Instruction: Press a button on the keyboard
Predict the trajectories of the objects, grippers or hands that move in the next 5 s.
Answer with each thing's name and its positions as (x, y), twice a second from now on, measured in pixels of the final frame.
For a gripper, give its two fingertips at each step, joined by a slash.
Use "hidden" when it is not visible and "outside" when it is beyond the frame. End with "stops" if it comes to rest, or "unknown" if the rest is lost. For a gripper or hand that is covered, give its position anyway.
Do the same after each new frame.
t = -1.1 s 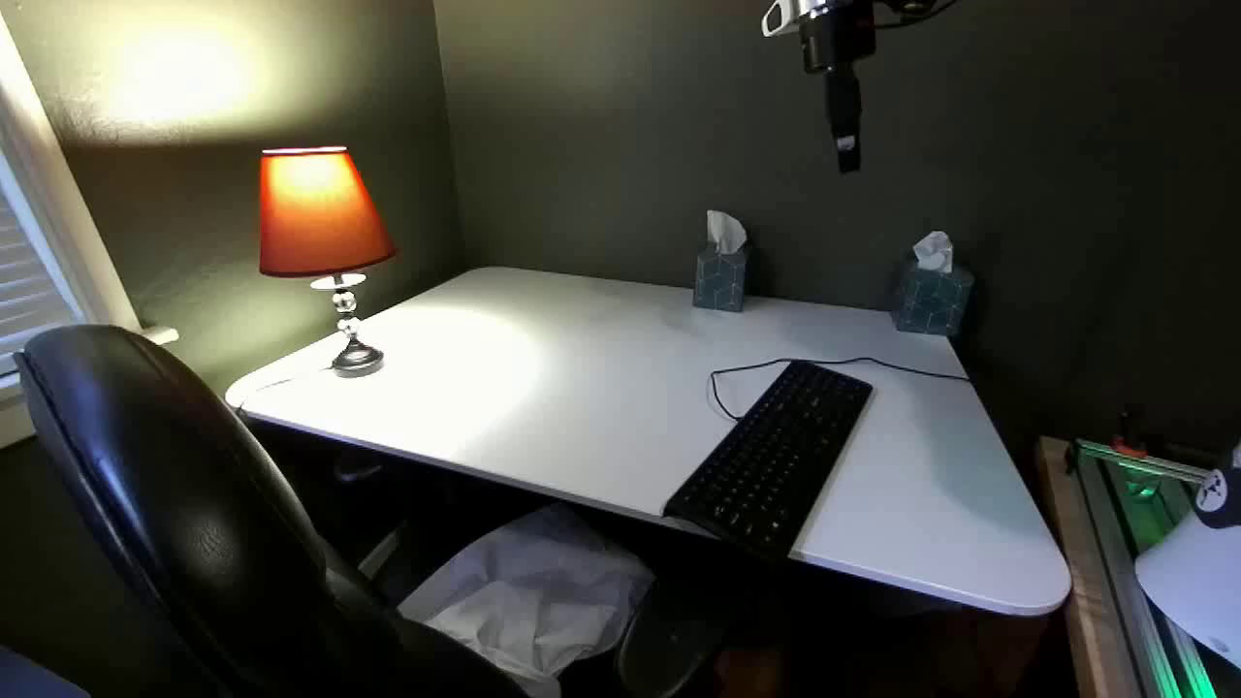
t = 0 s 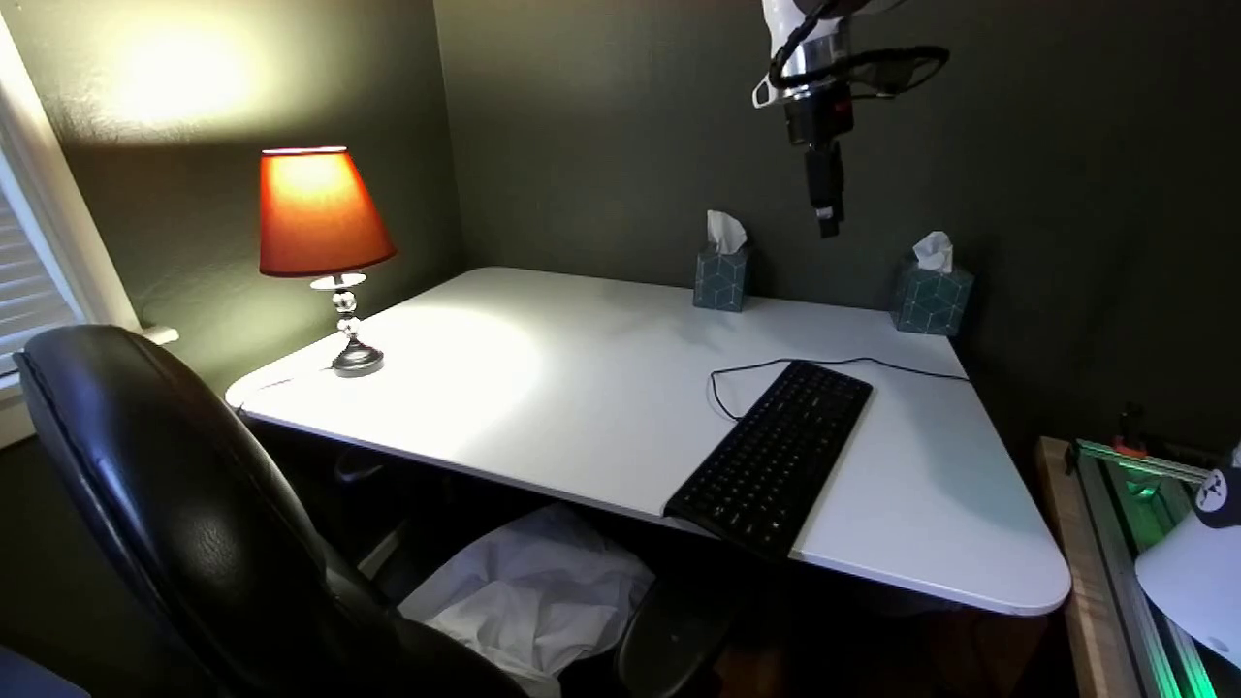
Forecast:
gripper: (836, 223)/(831, 237) (832, 275)/(827, 293) (854, 312)/(847, 330) (864, 349)/(855, 361) (857, 369)/(855, 371) (858, 378)/(858, 378) (857, 380)/(857, 380) (853, 383)/(853, 383) (847, 385)/(847, 385) stops

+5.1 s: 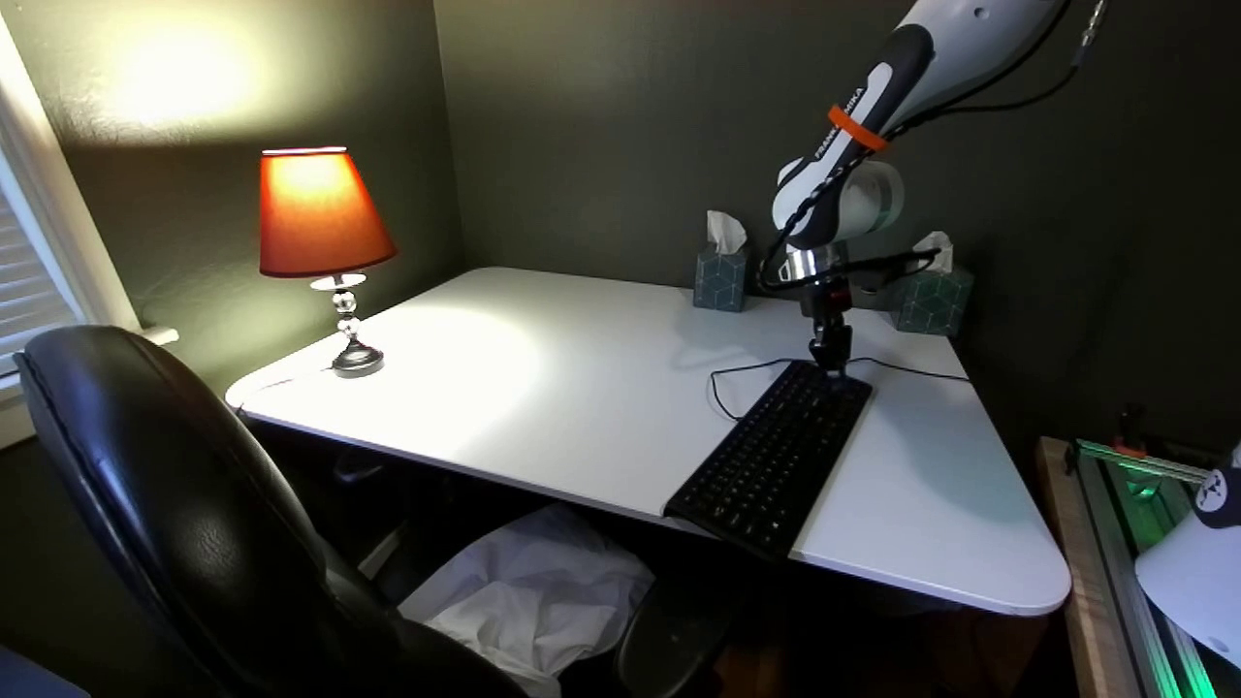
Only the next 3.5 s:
gripper: (840, 390)/(840, 390) (838, 392)/(838, 392) (837, 392)/(837, 392) (837, 392)/(837, 392) (838, 382)/(838, 382) (848, 364)/(839, 372) (856, 343)/(837, 358) (861, 332)/(840, 347)

